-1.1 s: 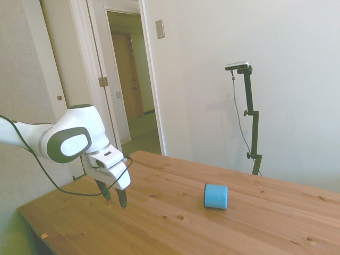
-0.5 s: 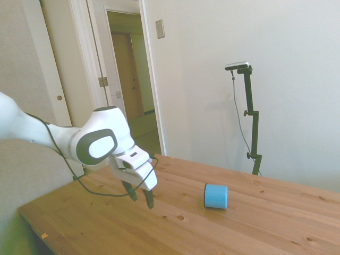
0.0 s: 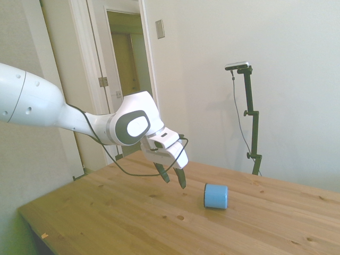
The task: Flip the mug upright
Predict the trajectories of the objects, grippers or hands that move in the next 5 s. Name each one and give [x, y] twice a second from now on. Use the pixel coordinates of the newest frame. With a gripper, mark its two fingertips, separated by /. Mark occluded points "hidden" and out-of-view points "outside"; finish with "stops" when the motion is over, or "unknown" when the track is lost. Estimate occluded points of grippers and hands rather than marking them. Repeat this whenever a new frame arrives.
blue mug: [216, 196] [216, 196] [216, 196] [216, 196] [216, 196] [216, 196] [216, 195] [217, 194] [220, 195] [225, 194] [221, 188]
gripper: [183, 186]/[169, 181] [202, 184]/[187, 182] [207, 184]/[194, 185] [210, 188]/[197, 188] [217, 187]/[205, 189] [222, 189]/[210, 192] [226, 188]/[215, 191] [226, 188]/[215, 191] [224, 190]/[216, 192] [223, 191]/[219, 192] [218, 191]/[218, 191]

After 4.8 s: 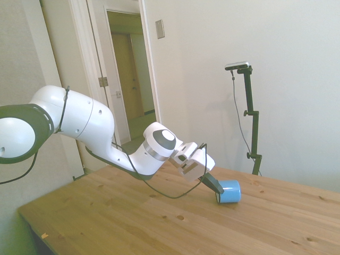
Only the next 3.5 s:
blue mug: [228, 191] [211, 184] [193, 176] [183, 176] [176, 180] [170, 185] [169, 187] [171, 189]
gripper: [221, 191]/[219, 191] [212, 184]/[212, 184] [202, 169]/[202, 169] [179, 169]/[179, 169] [174, 177]/[174, 177] [174, 181]/[174, 181] [175, 183]/[175, 183] [182, 191]/[177, 187]

